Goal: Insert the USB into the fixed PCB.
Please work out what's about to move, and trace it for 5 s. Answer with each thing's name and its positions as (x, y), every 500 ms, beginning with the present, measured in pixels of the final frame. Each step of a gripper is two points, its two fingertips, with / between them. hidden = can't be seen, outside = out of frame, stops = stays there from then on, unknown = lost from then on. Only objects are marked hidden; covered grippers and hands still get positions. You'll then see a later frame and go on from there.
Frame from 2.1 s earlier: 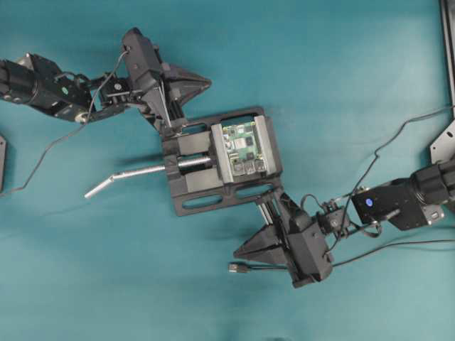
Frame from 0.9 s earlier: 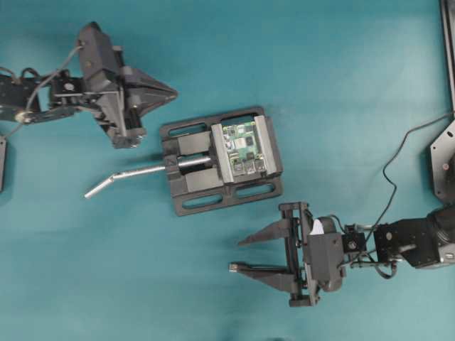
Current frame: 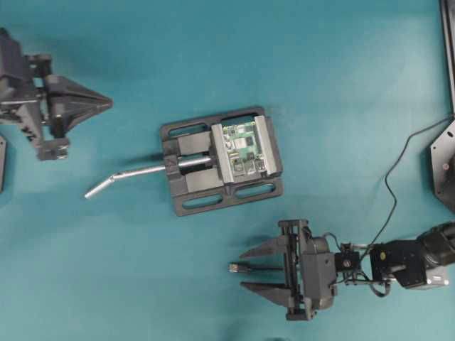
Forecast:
USB plug on black cable: (240, 268) (240, 268) (240, 269) (240, 272) (239, 272) (236, 260) (238, 232) (247, 216) (258, 209) (269, 203) (269, 202)
robot's left gripper: (103, 99)/(105, 105) (56, 100)/(57, 107) (46, 107)/(47, 114) (47, 112)/(48, 118) stops
robot's right gripper: (240, 290)/(239, 255) (243, 285)/(243, 251) (244, 283)/(244, 259) (245, 277)/(245, 263) (245, 278)/(245, 265) (238, 264)/(240, 251) (238, 238)/(245, 227) (246, 224)/(256, 216) (264, 215)/(275, 211) (265, 211)/(277, 208) (264, 209)/(277, 206)

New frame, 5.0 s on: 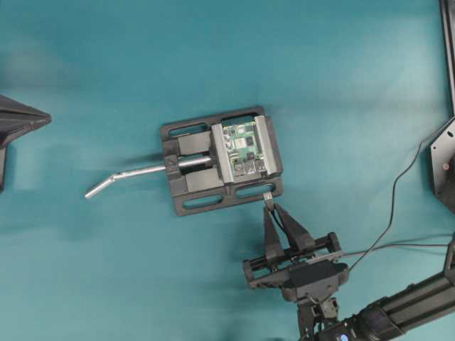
USB plug on black cable: (269, 202) (268, 196) (267, 190) (267, 184) (266, 180) stops
robot's right gripper: (264, 209)/(277, 206) (263, 203)/(275, 200) (262, 195)/(275, 193) (261, 190)/(274, 187) (262, 187)/(274, 184) (259, 186)/(271, 183) (257, 186)/(270, 183) (257, 185)/(269, 182) (257, 184)/(270, 181) stops

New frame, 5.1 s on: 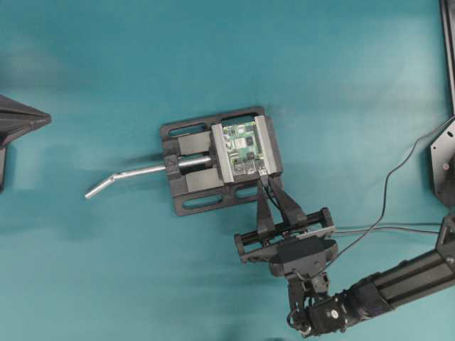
robot's right gripper: (256, 180)/(269, 177) (255, 180)/(268, 176) (255, 178)/(267, 175) (254, 177)/(267, 174) (254, 171)/(267, 168) (254, 171)/(267, 168) (254, 171)/(266, 168) (254, 171)/(268, 167) (257, 172)/(272, 168) (257, 181)/(272, 177) (249, 184)/(280, 176)

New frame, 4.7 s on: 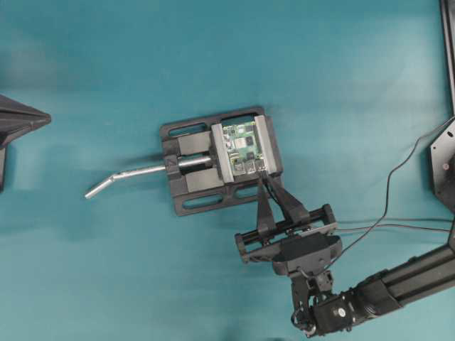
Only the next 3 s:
robot's right gripper: (256, 182)/(272, 177) (253, 184)/(285, 176) (271, 184)/(300, 169) (312, 143)/(333, 121) (341, 117)/(350, 90) (389, 152)/(389, 120) (398, 150)/(398, 117)

